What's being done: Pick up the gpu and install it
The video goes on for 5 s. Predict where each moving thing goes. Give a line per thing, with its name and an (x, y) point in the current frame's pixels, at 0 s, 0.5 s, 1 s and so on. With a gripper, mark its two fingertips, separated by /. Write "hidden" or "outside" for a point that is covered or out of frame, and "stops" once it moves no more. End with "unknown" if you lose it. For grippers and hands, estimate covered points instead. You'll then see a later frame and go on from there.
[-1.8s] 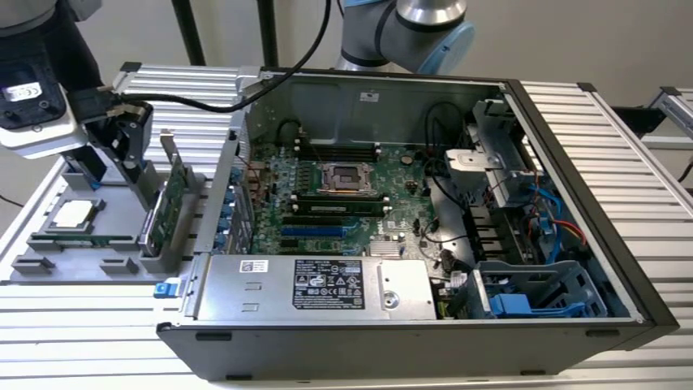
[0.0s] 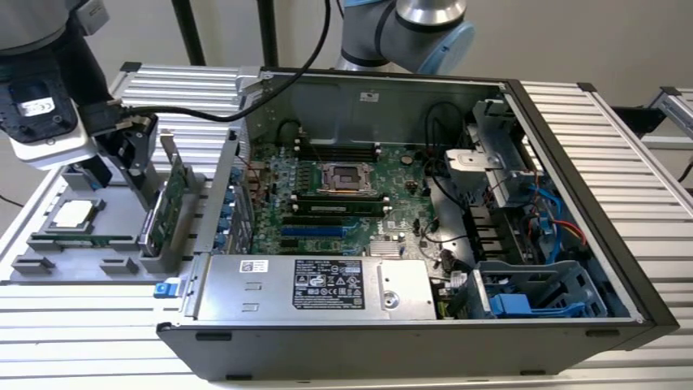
gripper: (156, 180)/(77, 176) (157, 180)/(79, 176) (158, 181)/(81, 177) (160, 183)/(83, 179) (162, 185)/(86, 182) (163, 188)/(88, 184) (165, 188)/(90, 184) (166, 188)/(92, 185) (167, 189)/(94, 186) stops

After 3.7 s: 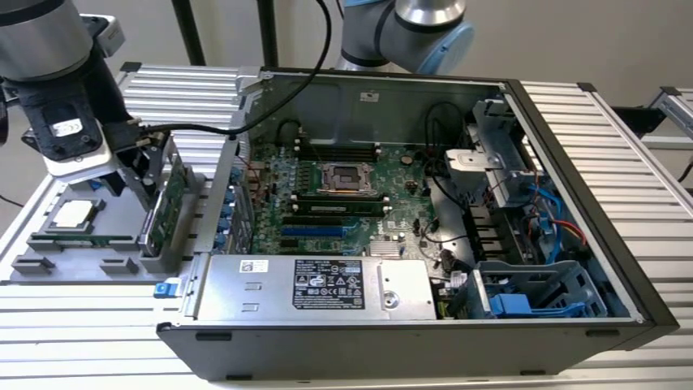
gripper: (167, 188)/(93, 185) (168, 190)/(95, 187) (169, 192)/(97, 188) (170, 193)/(98, 189) (171, 193)/(100, 189) (172, 192)/(102, 189) (173, 193)/(103, 190) (174, 194)/(105, 192) (176, 196)/(106, 193) stops

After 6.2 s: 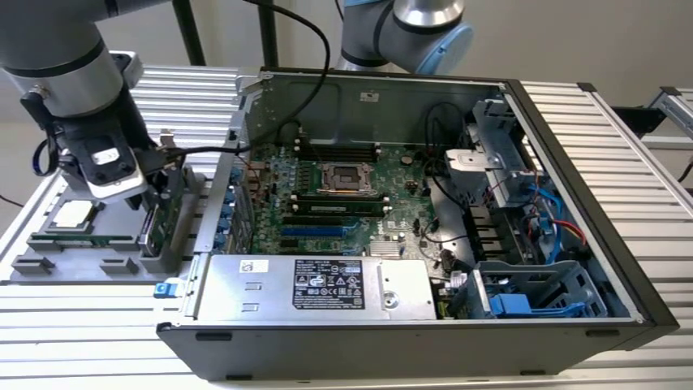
gripper: (181, 202)/(114, 200) (182, 204)/(116, 203) (184, 206)/(118, 205) (185, 208)/(119, 207) (186, 211)/(121, 210) (187, 212)/(122, 212) (186, 213)/(122, 212) (186, 213)/(122, 212) (186, 213)/(122, 212) (158, 218)/(158, 218) (158, 218)/(158, 218)

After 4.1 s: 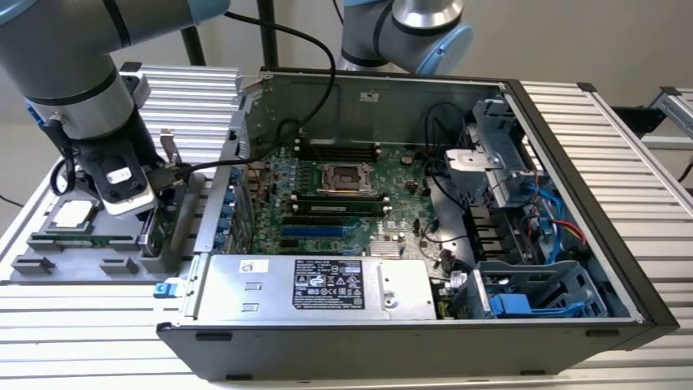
gripper: (186, 213)/(122, 212) (158, 218)/(158, 218) (158, 218)/(158, 218) (158, 218)/(158, 218) (158, 218)/(158, 218) (158, 218)/(158, 218) (158, 218)/(158, 218) (156, 216)/(156, 216) (155, 213)/(155, 213) (153, 210)/(153, 210) (152, 208)/(152, 208)

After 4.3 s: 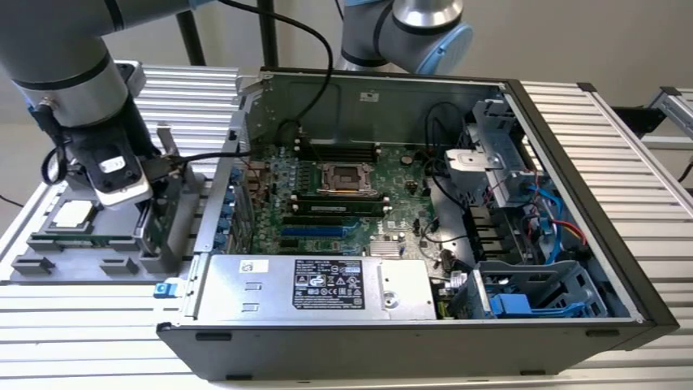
green graphics card: (161, 202) (160, 199) (159, 197) (158, 195) (156, 193) (156, 191) (155, 189) (154, 187) (152, 184) (151, 182) (149, 179)
gripper: (154, 211)/(154, 211) (153, 209)/(153, 209) (151, 206)/(151, 206) (150, 204)/(150, 204) (149, 203)/(149, 203) (149, 202)/(149, 202) (148, 200)/(148, 200) (147, 198)/(147, 198) (146, 196)/(146, 196) (144, 193)/(144, 193) (143, 190)/(143, 190)

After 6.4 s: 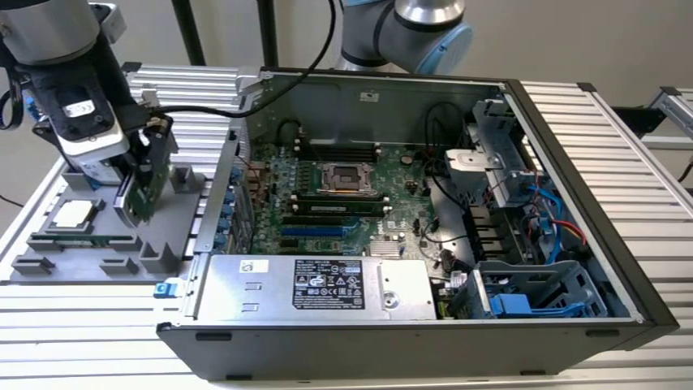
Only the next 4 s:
green graphics card: (145, 171) (143, 169) (141, 165) (140, 162) (138, 160) (137, 157) (135, 154) (134, 151) (132, 148)
gripper: (138, 181)/(138, 181) (136, 178)/(136, 178) (134, 174)/(134, 174) (133, 171)/(133, 171) (131, 168)/(131, 168) (130, 166)/(130, 166) (128, 163)/(128, 163) (127, 160)/(127, 160) (125, 158)/(125, 158)

